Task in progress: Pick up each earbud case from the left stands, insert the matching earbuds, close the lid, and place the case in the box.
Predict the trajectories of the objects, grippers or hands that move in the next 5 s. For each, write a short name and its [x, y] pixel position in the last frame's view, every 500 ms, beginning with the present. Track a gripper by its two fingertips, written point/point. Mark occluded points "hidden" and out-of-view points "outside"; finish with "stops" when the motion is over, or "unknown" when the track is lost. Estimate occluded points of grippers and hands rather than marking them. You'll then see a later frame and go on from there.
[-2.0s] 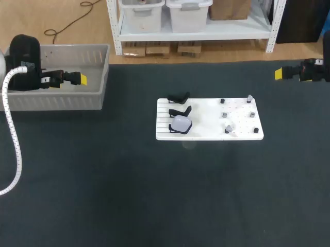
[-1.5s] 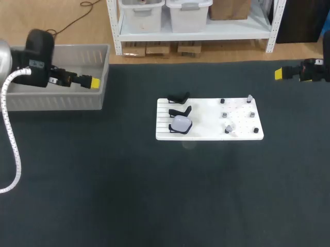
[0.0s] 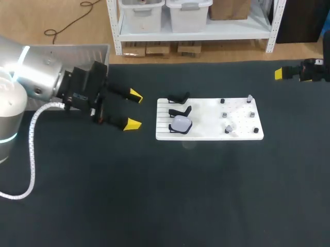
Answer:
lavender earbud case: [181, 123] [181, 123] [181, 123] [181, 123] [181, 123] [181, 123] [181, 123] [181, 123] [182, 123] [182, 123] [182, 115]
robot's left gripper: [140, 100]/[139, 124] [148, 102]/[145, 125] [149, 103]/[144, 127] [156, 109]/[151, 132] [162, 107]/[159, 129] [170, 110]/[168, 131] [175, 115]/[173, 132] [178, 117]/[177, 130] [181, 117]/[179, 130] [181, 120]/[180, 129] [182, 120]/[181, 126]

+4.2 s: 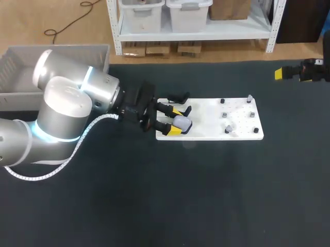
lavender earbud case: [182, 123] [182, 122] [182, 111] [180, 103] [179, 102] [181, 103] [185, 107] [183, 107] stops
robot's left gripper: [181, 118]/[180, 131] [181, 121]/[181, 128] [183, 113]/[182, 119] [181, 100]/[180, 106] [180, 100]/[179, 107] [183, 102]/[182, 108] [187, 106]/[186, 112] [184, 106]/[184, 112] stops
robot's right gripper: [277, 77]/[300, 78] [277, 77]/[300, 78] [277, 77]/[300, 78] [277, 77]/[300, 78] [277, 77]/[300, 78] [263, 77]/[285, 74] [249, 87]/[268, 80] [230, 100]/[247, 91] [209, 110]/[225, 99] [191, 119]/[209, 108] [187, 117]/[206, 108]

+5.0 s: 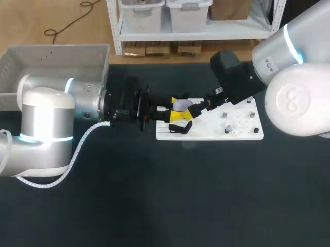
robot's right gripper: [187, 117]/[206, 108] [185, 115]/[205, 107] [185, 113]/[206, 105] [187, 105]/[209, 98] [199, 89]/[221, 77] [234, 84]/[258, 68] [242, 96]/[265, 76] [243, 100]/[264, 88] [241, 101]/[270, 90] [242, 101]/[272, 90] [242, 97]/[272, 88]

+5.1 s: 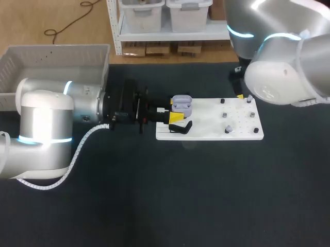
lavender earbud: [250, 98] hidden hidden hidden hidden hidden hidden hidden hidden [258, 74] [258, 71]
robot's right gripper: [244, 97]/[275, 88] [239, 100]/[268, 89] [243, 99]/[261, 91] [247, 101]/[256, 97] [247, 99]/[256, 95] [248, 100]/[256, 97] [249, 100]/[255, 97] [250, 100]/[255, 98] [256, 90]/[262, 88] [256, 75]/[262, 74] [258, 71]/[264, 71]

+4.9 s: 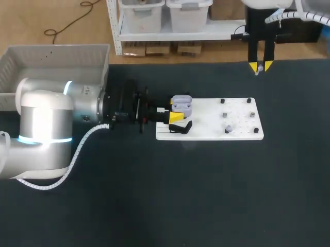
lavender earbud case: [182, 106] [188, 108] [195, 109] [199, 110] stops
lavender earbud: [259, 69] [251, 75] [242, 81] [236, 84] [231, 85] [210, 95] [206, 100] [201, 105] [200, 108] [201, 110] [202, 110]
robot's left gripper: [183, 107]/[183, 114] [193, 114]/[192, 121] [197, 112]/[198, 119] stops
robot's right gripper: [258, 71]/[264, 71] [255, 78]/[261, 78] [244, 81]/[250, 81] [235, 84]/[242, 85] [231, 83]/[237, 83] [210, 96]/[216, 97] [206, 105]/[212, 107] [201, 107]/[206, 109] [200, 107]/[205, 108] [202, 111]/[206, 113] [202, 111]/[207, 112]

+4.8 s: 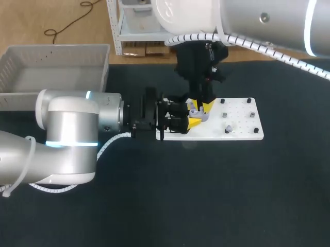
lavender earbud case: [199, 111] [199, 111] [199, 111] [199, 111] [198, 111] [197, 111] [192, 110] [179, 107] [176, 107] stops
lavender earbud: [202, 110] [202, 110] [203, 109] [203, 109] [203, 110] [202, 111] [196, 110] [184, 107] [181, 106] stops
robot's left gripper: [199, 112]/[200, 119] [199, 112]/[200, 119] [199, 112]/[200, 119] [199, 113]/[200, 119] [200, 113]/[200, 119] [199, 112]/[199, 119] [196, 112]/[196, 119] [178, 108]/[178, 115] stops
robot's right gripper: [202, 111]/[207, 113] [203, 110]/[207, 112] [202, 108]/[207, 110] [204, 109]/[208, 110] [204, 110]/[209, 111] [198, 106]/[212, 111] [193, 92]/[223, 103] [201, 98]/[237, 110] [206, 97]/[241, 112] [208, 97]/[242, 113] [214, 98]/[251, 103]

